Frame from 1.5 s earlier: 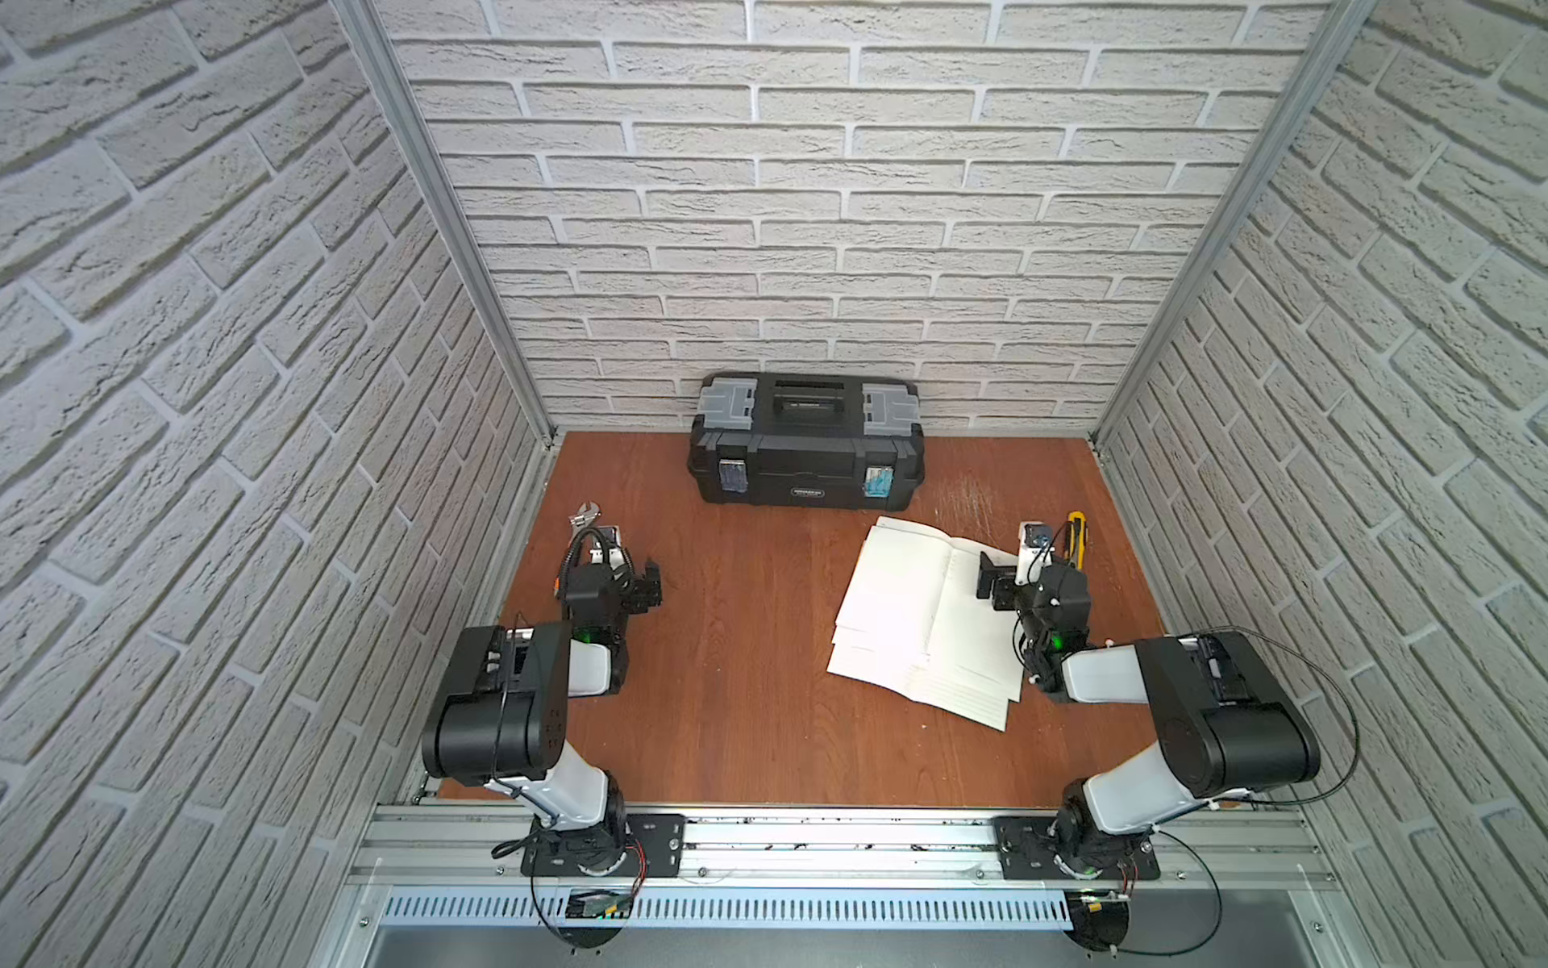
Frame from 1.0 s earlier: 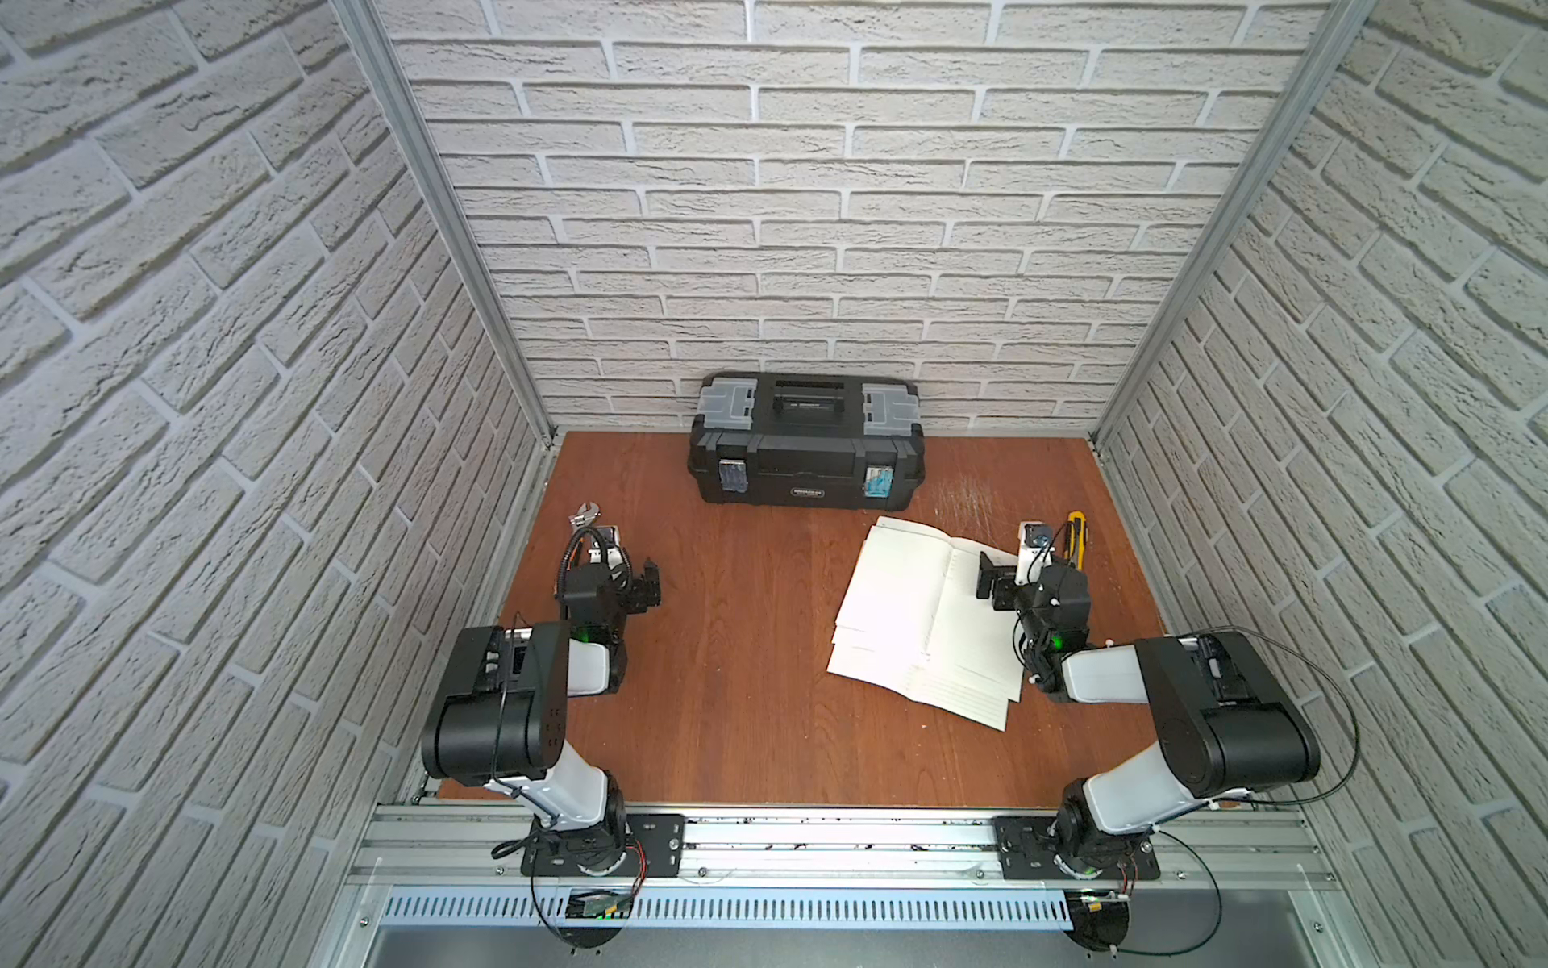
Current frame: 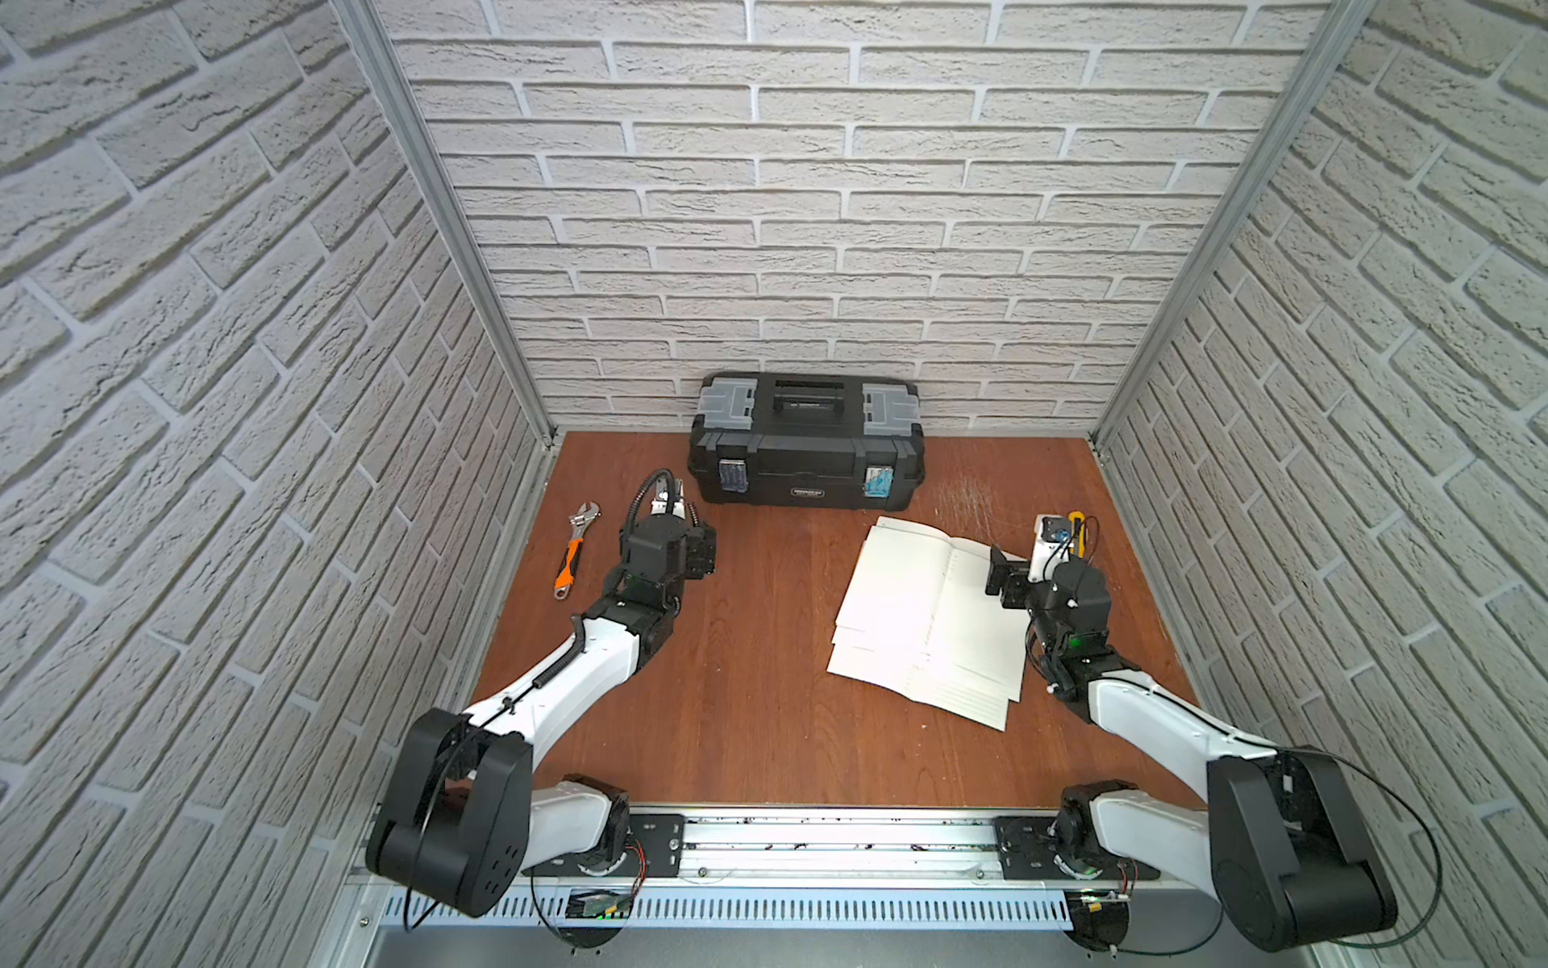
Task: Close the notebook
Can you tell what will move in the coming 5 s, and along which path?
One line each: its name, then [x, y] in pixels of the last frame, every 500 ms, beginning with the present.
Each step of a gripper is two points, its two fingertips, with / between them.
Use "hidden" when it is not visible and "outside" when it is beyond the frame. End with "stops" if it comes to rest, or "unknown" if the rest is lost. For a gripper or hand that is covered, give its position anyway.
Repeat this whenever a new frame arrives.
robot's left gripper: [645, 522]/[699, 524] [738, 553]/[782, 542] [786, 580]/[820, 559] [822, 601]/[850, 579] [854, 626]/[878, 601] [858, 639]/[879, 613] [856, 638]/[877, 612] [857, 634]/[871, 606] stops
robot's right gripper: [992, 548]/[1051, 551] [973, 563]/[1031, 572] [953, 600]/[1005, 619] [942, 606]/[993, 627] stops

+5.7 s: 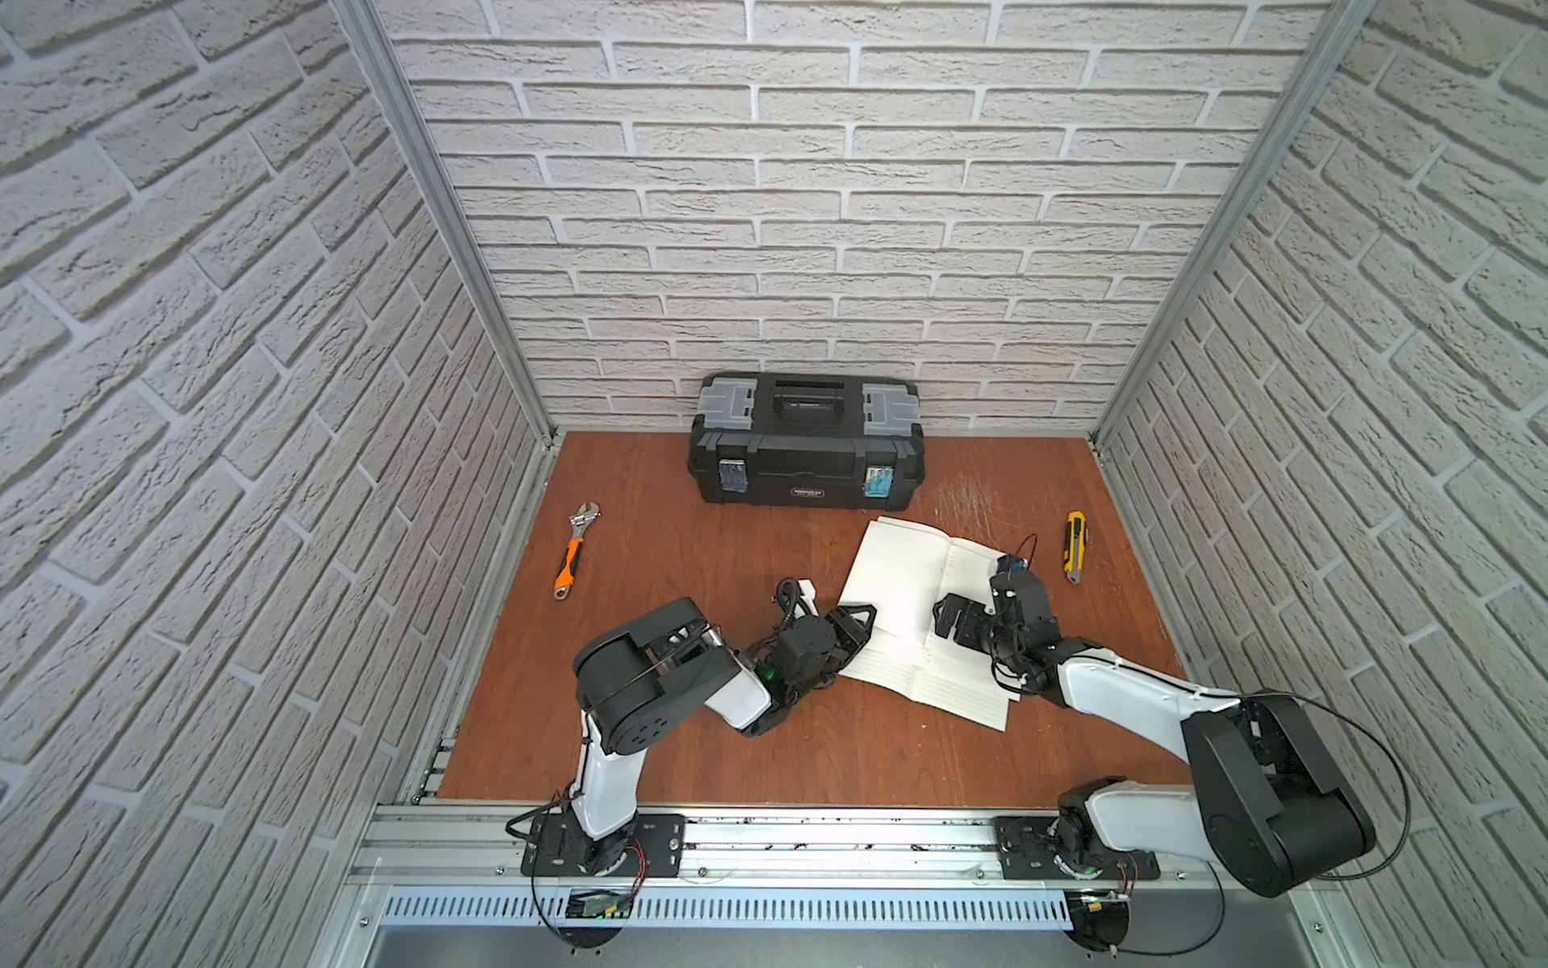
purple notebook: [931, 605] [934, 603] [938, 598] [927, 604] [916, 611] [881, 624] [862, 629] stops
robot's left gripper: [864, 622]/[874, 610] [873, 609]/[875, 608] [882, 603]/[882, 603] [890, 610]/[890, 610] [854, 597]/[854, 597] [798, 601]/[798, 601] [778, 604]/[802, 605] [741, 615]/[765, 598] [764, 613]/[781, 592] [772, 604]/[783, 585] [783, 601]/[792, 590]
robot's right gripper: [935, 609]/[985, 627] [934, 608]/[984, 626] [932, 607]/[981, 624] [941, 598]/[991, 614] [941, 601]/[990, 617] [926, 607]/[973, 623] [910, 615]/[956, 628] [889, 620]/[935, 630] [871, 630]/[918, 642] stops

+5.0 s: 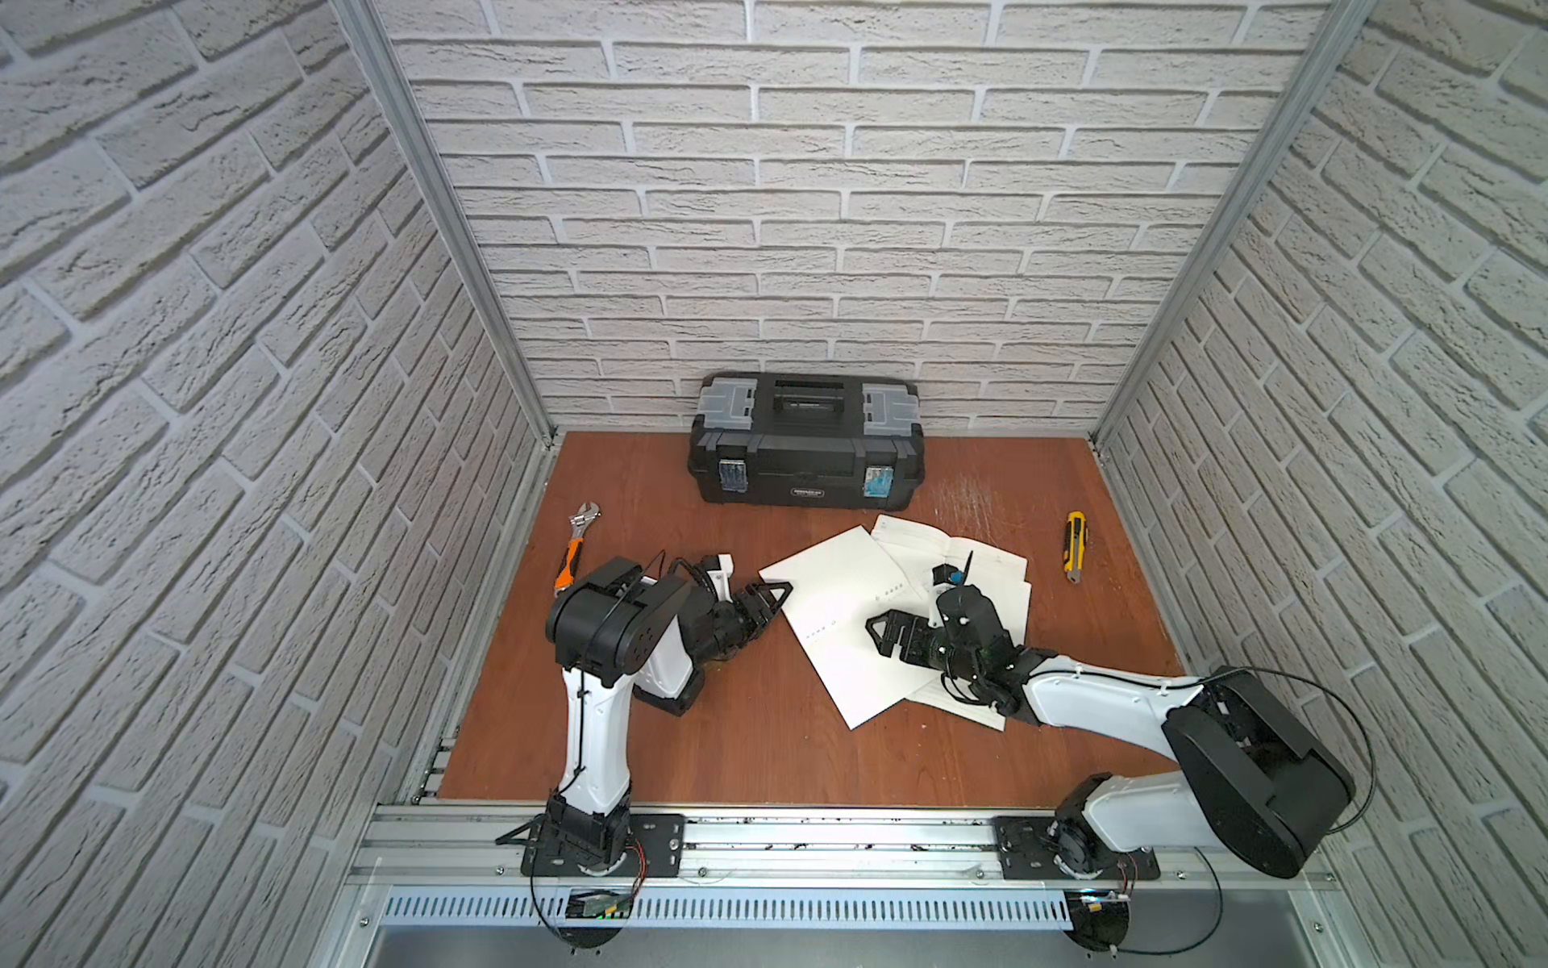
purple notebook: [856, 622] [861, 612] [855, 615] [842, 624] [738, 590] [748, 588] [754, 586] stops
robot's left gripper: [783, 601]/[792, 590] [798, 588]/[799, 588] [803, 608]/[804, 607] [773, 606]/[774, 606] [703, 604]/[705, 604] [731, 629]/[732, 629] [746, 633]/[747, 633] [749, 638]/[766, 645] [749, 632]/[776, 643] [686, 588]/[710, 580] [708, 602]/[723, 589]
robot's right gripper: [868, 625]/[912, 637] [868, 625]/[912, 636] [873, 627]/[918, 637] [882, 619]/[929, 628] [880, 622]/[927, 630] [868, 616]/[914, 623] [856, 591]/[901, 598] [837, 563]/[880, 569] [826, 560]/[868, 566] [798, 551]/[839, 561] [785, 571]/[826, 583]

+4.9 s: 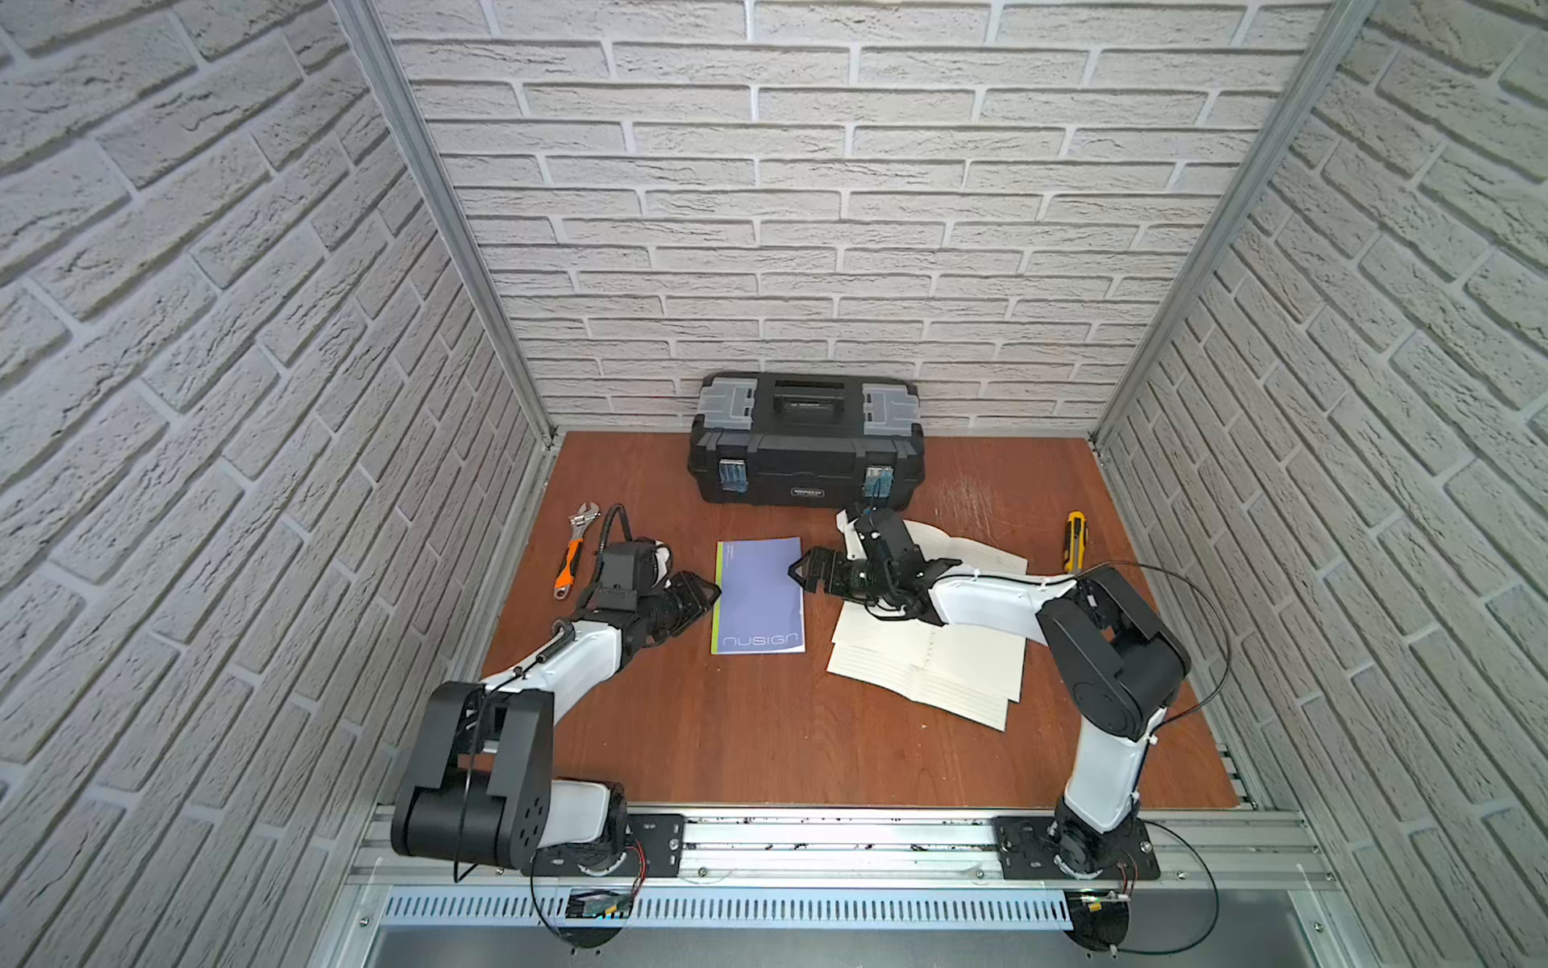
purple notebook: [759, 595] [759, 595] [752, 593] [714, 589] [693, 593] stops
robot's left gripper: [704, 604]/[719, 591] [707, 600]/[722, 587] [709, 599]/[723, 586] [670, 600]/[685, 583] [641, 612]/[662, 592] [698, 565]/[719, 554] [758, 583]/[779, 573] [794, 607]/[816, 597] [827, 620]/[845, 606] [847, 635]/[859, 619] [873, 635]/[885, 619]
robot's right gripper: [790, 571]/[832, 582] [764, 582]/[805, 592] [755, 576]/[795, 586] [715, 561]/[751, 569] [703, 575]/[742, 579] [757, 548]/[804, 543] [830, 592]/[880, 587] [885, 601]/[937, 602] [931, 619]/[987, 628] [945, 638]/[1001, 652] [947, 633]/[1001, 650]

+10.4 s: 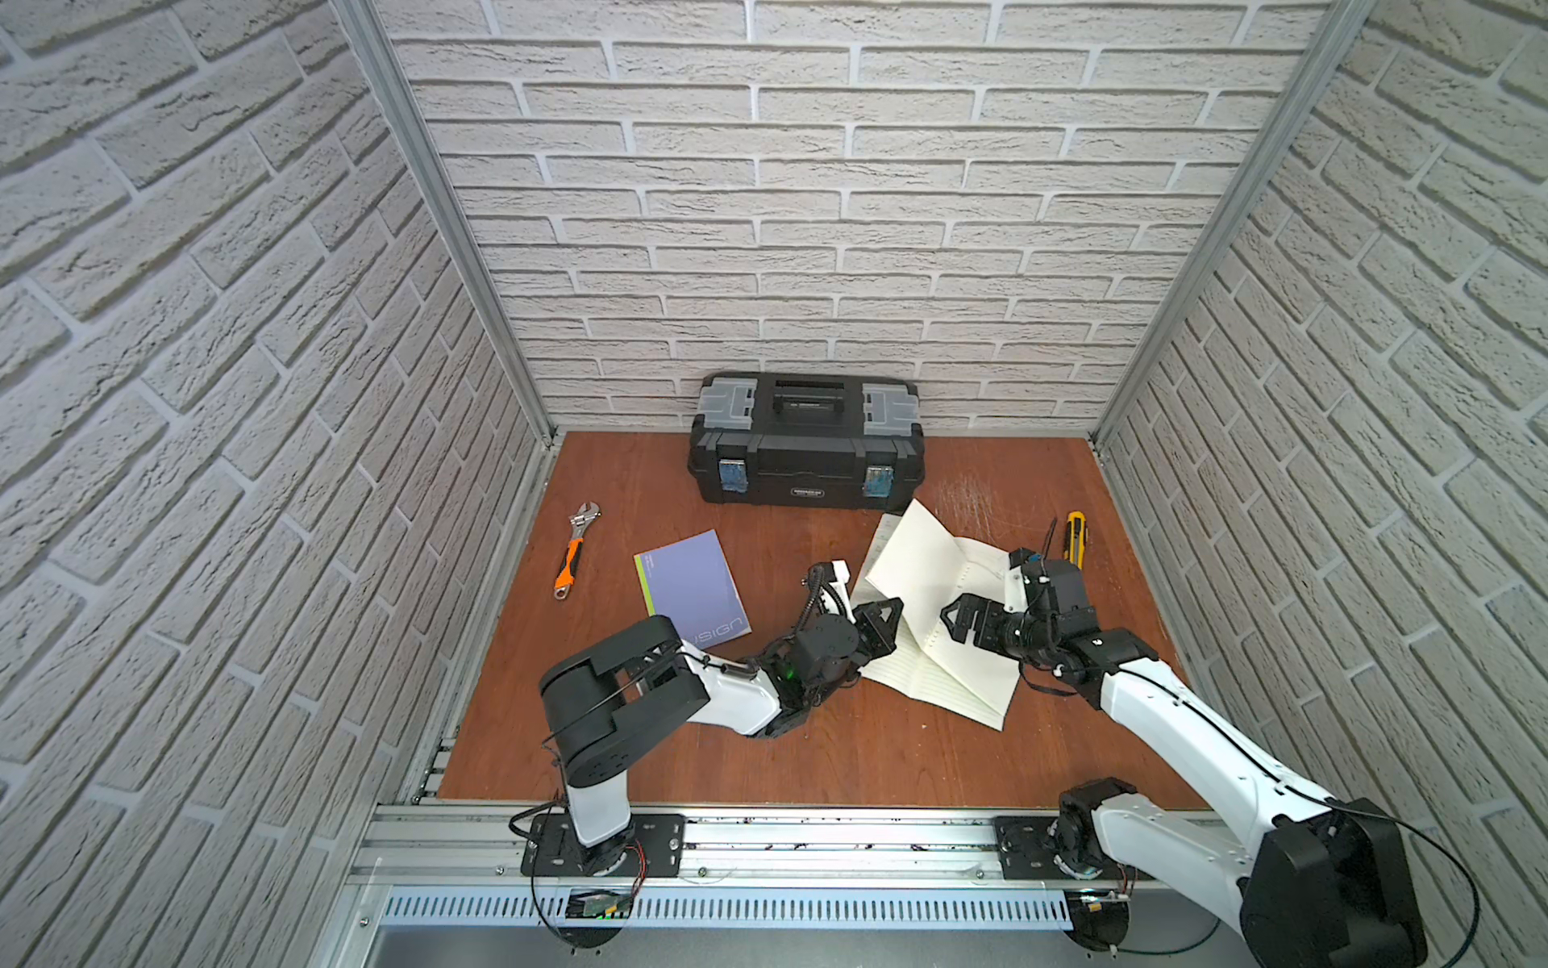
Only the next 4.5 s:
green notebook: [938, 607] [913, 603] [888, 599] [817, 588] [795, 594] [795, 597] [801, 600] stops
robot's left gripper: [900, 603]/[901, 602] [890, 601]/[891, 601] [849, 590]/[850, 590] [779, 596]/[780, 596] [758, 609]/[758, 608] [752, 622]/[753, 622] [761, 627]/[762, 627] [796, 636]/[802, 637] [810, 642]/[832, 647] [780, 621]/[801, 624]
robot's right gripper: [944, 613]/[994, 630] [944, 613]/[994, 630] [938, 614]/[988, 631] [905, 611]/[948, 625] [822, 597]/[862, 605] [801, 602]/[840, 611] stops

